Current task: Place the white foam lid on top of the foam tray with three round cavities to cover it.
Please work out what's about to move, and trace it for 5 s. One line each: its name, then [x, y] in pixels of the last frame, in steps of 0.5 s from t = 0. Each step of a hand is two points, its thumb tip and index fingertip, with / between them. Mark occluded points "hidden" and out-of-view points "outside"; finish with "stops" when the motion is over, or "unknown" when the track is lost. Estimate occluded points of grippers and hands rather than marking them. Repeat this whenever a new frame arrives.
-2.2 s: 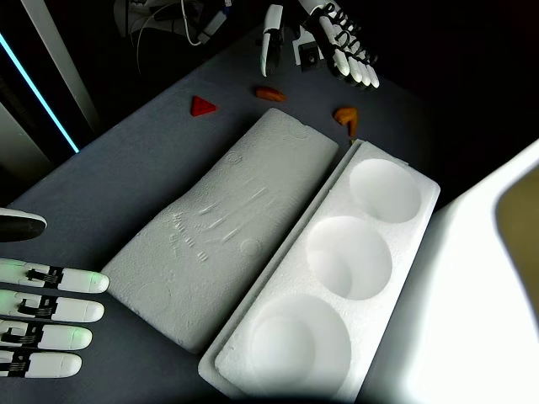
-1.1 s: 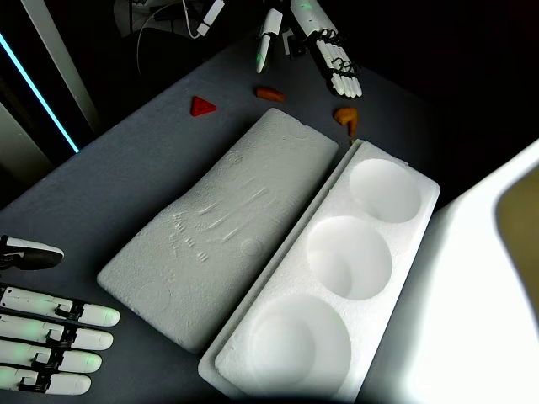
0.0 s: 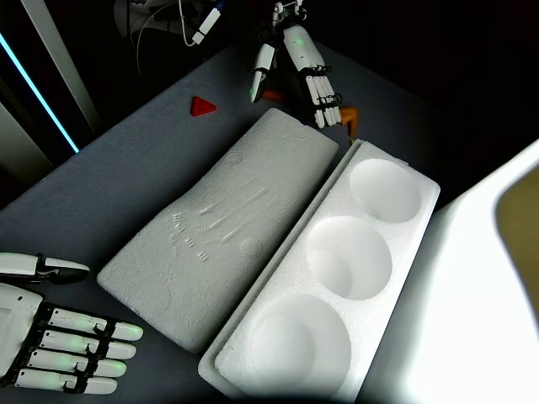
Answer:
white foam lid: [216, 231] [218, 230] [220, 229] [220, 216] [227, 214] [237, 215] [283, 234] [306, 244] [319, 252] [322, 256] [326, 259]
left robot hand: [88, 270]/[141, 332] [99, 268]/[151, 332] [109, 265]/[161, 332] [103, 253]/[157, 317] [89, 250]/[154, 327] [76, 252]/[150, 343] [128, 276]/[207, 378] [153, 291]/[233, 394] [168, 303]/[248, 402] [173, 311]/[252, 402] [175, 314]/[253, 402]
right robot hand: [253, 101]/[322, 127] [253, 107]/[320, 130] [252, 113]/[318, 133] [259, 102]/[323, 119] [267, 88]/[337, 94] [279, 77]/[355, 72] [316, 92]/[400, 77] [333, 100]/[417, 82] [342, 107]/[426, 88] [343, 112]/[427, 93] [343, 113]/[428, 94]

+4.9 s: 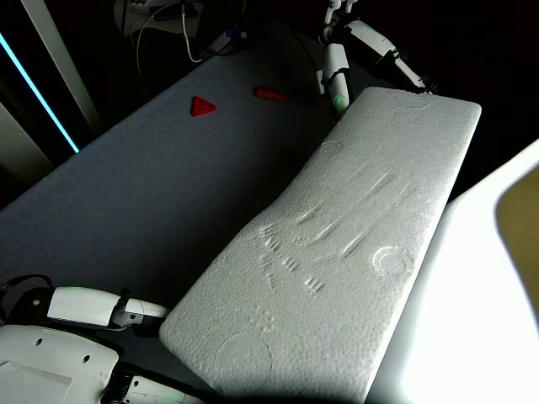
white foam lid: [325, 258] [328, 259] [330, 260] [330, 260] [328, 246] [348, 260] [353, 264] [350, 262] [343, 257] [340, 260] [340, 263]
left robot hand: [174, 314]/[253, 402] [176, 314]/[254, 402] [178, 316]/[255, 402] [178, 316]/[255, 402] [155, 294]/[250, 400] [187, 312]/[269, 402] [195, 318]/[273, 402] [195, 320]/[272, 402] [190, 319]/[269, 402] [189, 322]/[268, 402] [193, 327]/[271, 402]
right robot hand: [342, 113]/[428, 94] [345, 116]/[430, 95] [344, 115]/[430, 96] [344, 115]/[430, 96] [339, 94]/[427, 72] [348, 108]/[433, 88] [350, 112]/[436, 92] [348, 112]/[436, 91] [349, 110]/[436, 91] [347, 113]/[433, 97] [345, 118]/[430, 104]

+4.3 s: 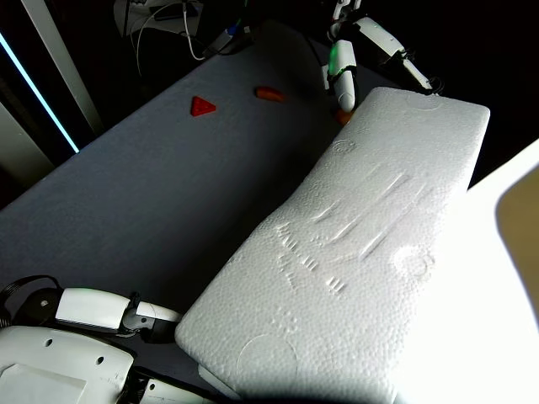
white foam lid: [340, 258] [340, 261] [340, 265] [340, 268] [340, 269] [339, 270] [334, 270] [331, 268] [339, 270] [344, 272] [344, 272]
left robot hand: [187, 320]/[266, 402] [191, 325]/[270, 402] [195, 330]/[273, 402] [200, 335]/[276, 402] [200, 336]/[275, 402] [201, 338]/[273, 402] [190, 345]/[265, 402] [166, 348]/[247, 402] [154, 361]/[230, 402] [143, 369]/[216, 402] [131, 372]/[200, 402]
right robot hand: [348, 111]/[434, 93] [346, 116]/[431, 101] [344, 121]/[429, 109] [342, 126]/[426, 117] [339, 128]/[424, 118] [337, 129]/[423, 120] [334, 129]/[421, 119] [329, 125]/[417, 116] [327, 124]/[412, 115] [328, 119]/[413, 117] [336, 106]/[421, 111]

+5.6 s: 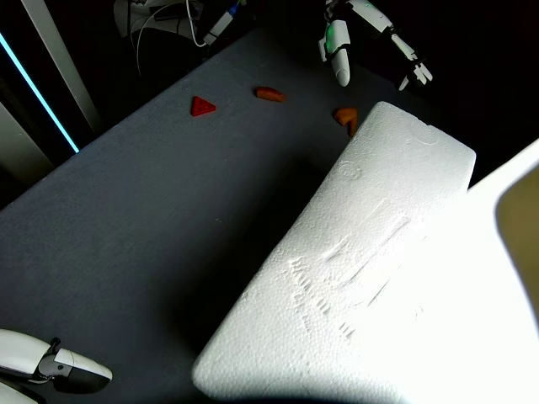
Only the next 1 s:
left robot hand: [111, 376]/[174, 402] [106, 279]/[179, 341] [102, 198]/[180, 215]
right robot hand: [344, 85]/[424, 83] [317, 62]/[404, 55] [280, 50]/[371, 40]

